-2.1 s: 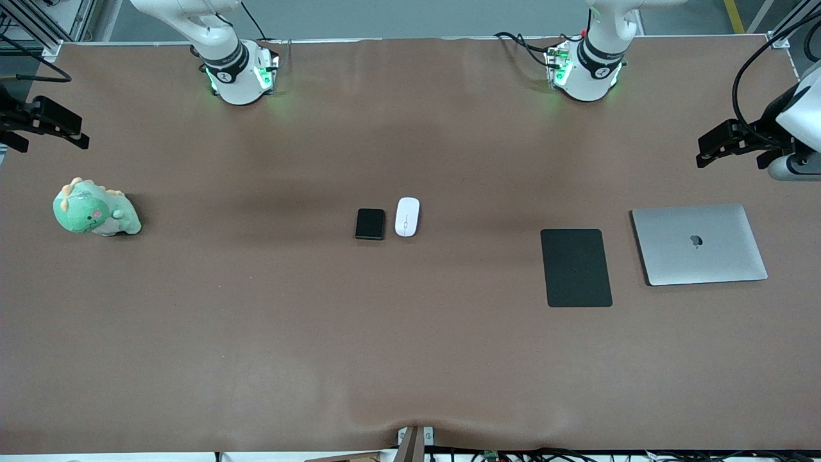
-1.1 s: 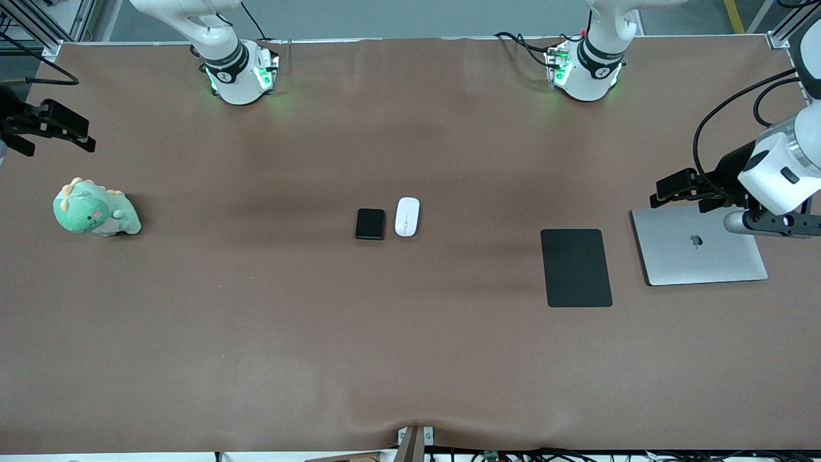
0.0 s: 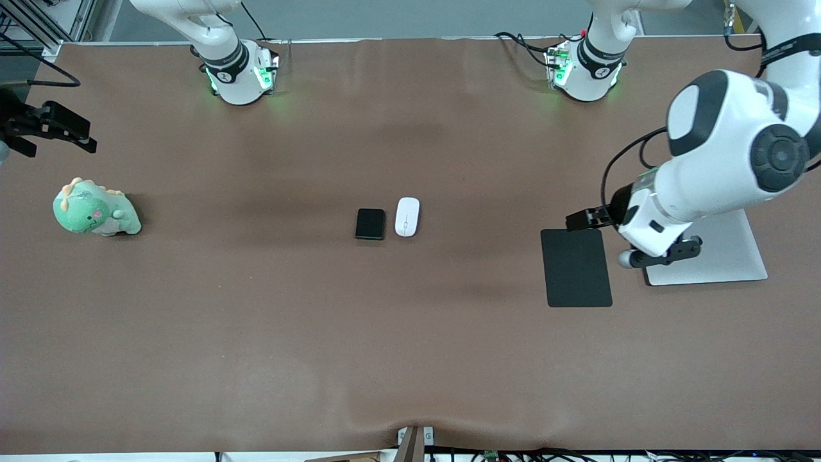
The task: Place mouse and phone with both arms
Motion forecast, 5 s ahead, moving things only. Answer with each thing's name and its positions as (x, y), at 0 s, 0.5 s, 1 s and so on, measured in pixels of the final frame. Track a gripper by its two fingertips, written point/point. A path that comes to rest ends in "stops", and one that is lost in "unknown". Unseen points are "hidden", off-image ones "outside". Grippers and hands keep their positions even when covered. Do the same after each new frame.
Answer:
robot's left gripper: (571, 227)/(611, 220) (532, 232)/(571, 227) (501, 226)/(541, 224) (478, 221)/(517, 217) (451, 217)/(490, 214) (430, 221)/(467, 217) (411, 220)/(447, 218) (387, 226)/(421, 223) (391, 226)/(424, 225) (392, 221)/(423, 221) (399, 226)/(419, 226)
robot's right gripper: (38, 152)/(94, 148) (40, 153)/(96, 148) (50, 154)/(105, 148) (54, 155)/(110, 149) (60, 161)/(114, 155) (62, 163)/(116, 157) (82, 182)/(132, 176) (96, 200)/(145, 195) (113, 208)/(160, 201) (132, 211)/(176, 204) (155, 214)/(199, 210)

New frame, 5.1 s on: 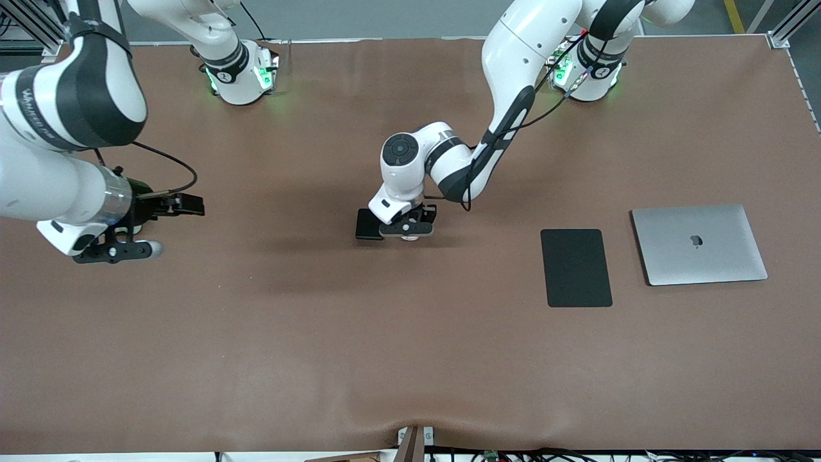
white computer mouse: (409, 221) (488, 244) (576, 269) stops
robot's left gripper: (400, 226)/(420, 226) (475, 268)/(498, 265) (566, 282)/(588, 281) (563, 271)/(584, 273) (561, 271)/(591, 274) (580, 282)/(618, 284) (626, 260)/(672, 260) (677, 205)/(731, 209) (697, 175)/(752, 178) (698, 163)/(754, 166) (701, 159)/(756, 160)
robot's right gripper: (159, 215)/(203, 210) (204, 220)/(247, 217) (246, 227)/(287, 224) (307, 225)/(344, 224) (329, 225)/(364, 225) (350, 224)/(383, 226) (350, 226)/(383, 228) (357, 223)/(389, 226) (354, 224)/(385, 226) (357, 223)/(384, 225) (351, 225)/(377, 228)

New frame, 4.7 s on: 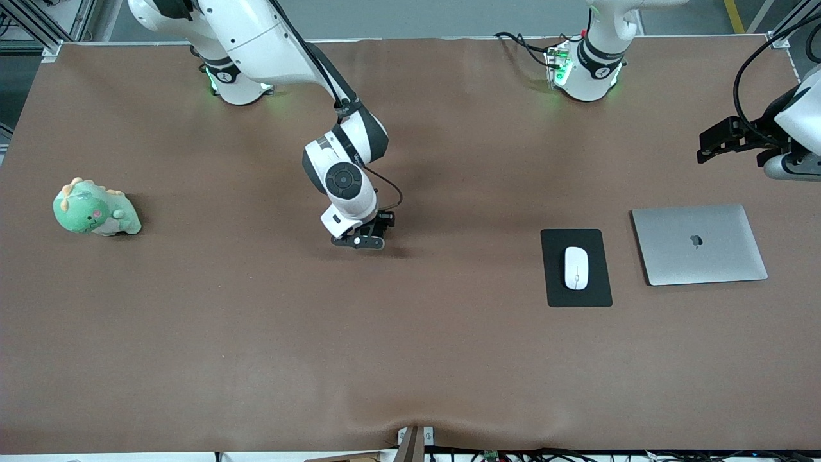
small black phone: (373, 225) (347, 232) (297, 243) (259, 238) (220, 234) (196, 229) (190, 222) (191, 218) stops
robot's left gripper: (701, 159)/(756, 162) (706, 161)/(762, 162) (709, 161)/(766, 165) (708, 157)/(765, 161) (707, 158)/(764, 162) (712, 163)/(768, 166) (713, 165)/(769, 168) (712, 165)/(768, 168) (708, 166)/(764, 169) (709, 171)/(765, 175) (716, 173)/(772, 175)
robot's right gripper: (358, 223)/(384, 225) (332, 231)/(359, 235) (284, 239)/(311, 247) (232, 238)/(260, 243) (199, 231)/(226, 236) (180, 230)/(206, 233) (174, 222)/(199, 224) (179, 216)/(204, 218) (180, 215)/(205, 217) (171, 224)/(201, 226) (138, 231)/(172, 233)

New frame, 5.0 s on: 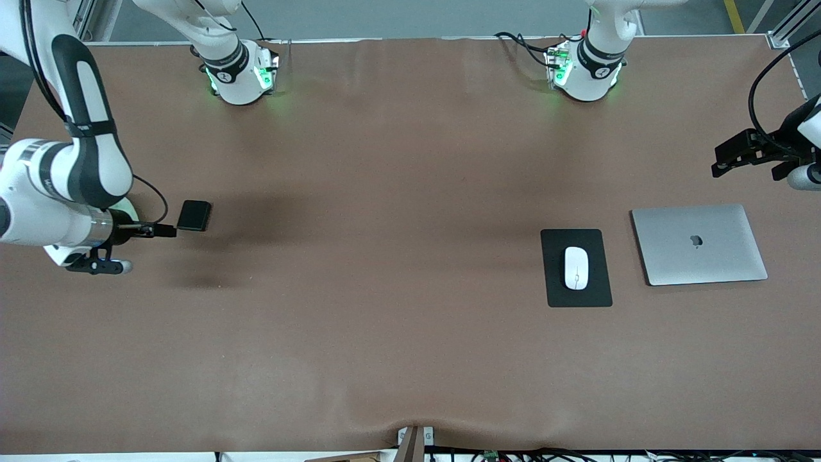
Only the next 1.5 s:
robot's right gripper: (139, 231)/(173, 233) (96, 233)/(135, 234) (62, 216)/(106, 216) (44, 202)/(97, 193)

